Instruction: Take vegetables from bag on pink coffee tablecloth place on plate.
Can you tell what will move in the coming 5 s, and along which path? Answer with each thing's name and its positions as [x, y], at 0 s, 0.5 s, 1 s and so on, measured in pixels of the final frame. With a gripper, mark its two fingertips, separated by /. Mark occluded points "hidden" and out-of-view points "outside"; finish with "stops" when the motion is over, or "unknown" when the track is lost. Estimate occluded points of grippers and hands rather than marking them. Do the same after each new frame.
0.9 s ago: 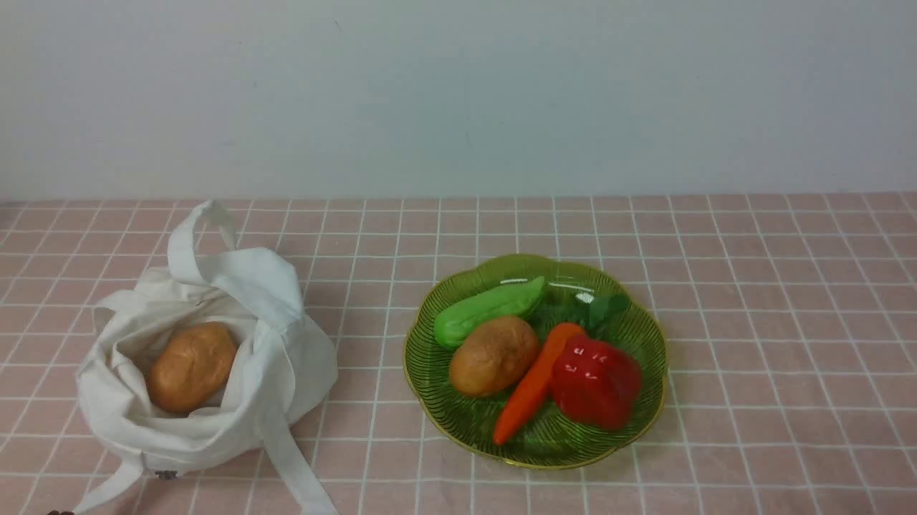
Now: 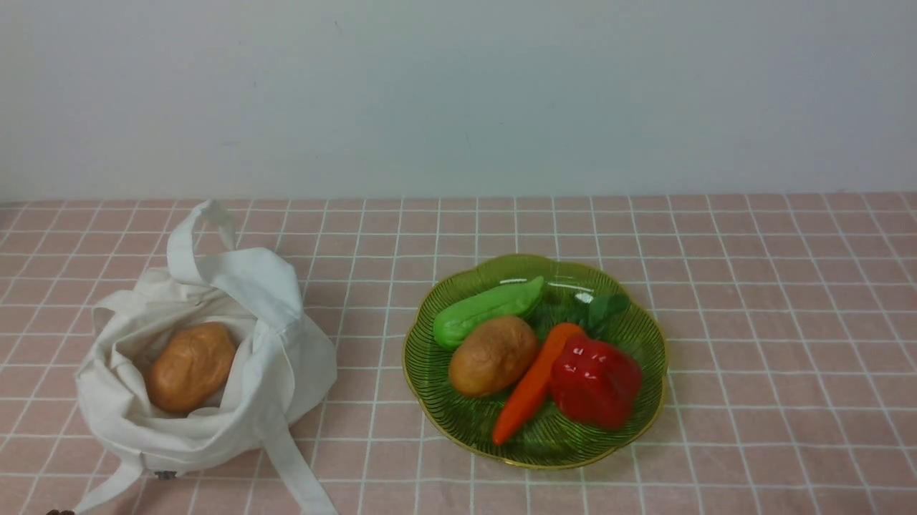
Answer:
brown potato: [191, 368] [191, 368] [191, 368] [191, 368] [191, 369] [189, 371] [191, 378] [153, 334] [301, 281] [488, 351] [514, 383]
red bell pepper: [596, 382] [596, 382] [596, 382] [596, 382] [596, 382] [596, 382] [596, 382] [596, 382] [596, 382] [597, 380] [601, 364]
robot's left gripper: outside outside [105, 275]/[105, 275] [171, 328]/[171, 328] [187, 328]/[207, 334] [179, 340]/[230, 357] [186, 353]/[220, 364] [137, 305]/[177, 319] [220, 222]/[263, 239] [482, 330]/[516, 356] [508, 355]/[546, 379]

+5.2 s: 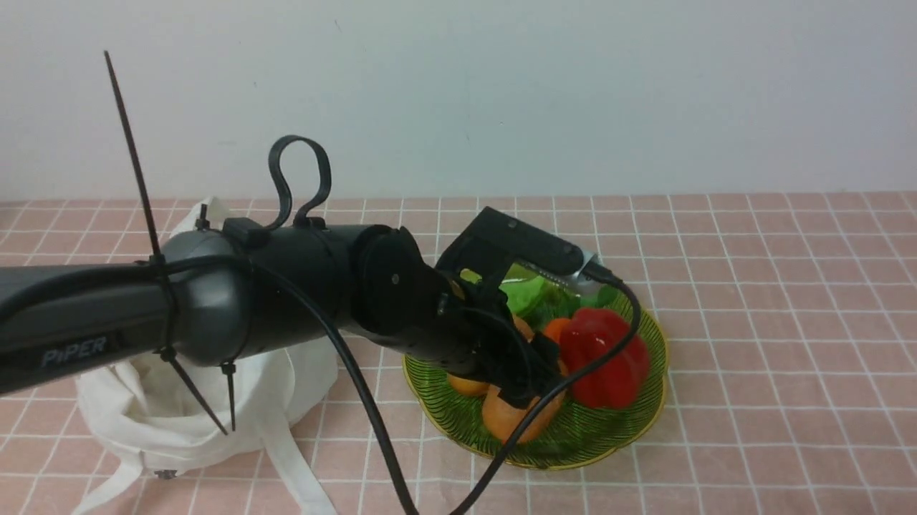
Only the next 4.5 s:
brown potato: [524, 396] [532, 400] [543, 408] stops
robot's left gripper: [502, 349]/[558, 383] [453, 181]/[470, 190] [140, 177]/[140, 177] outside outside outside outside stops

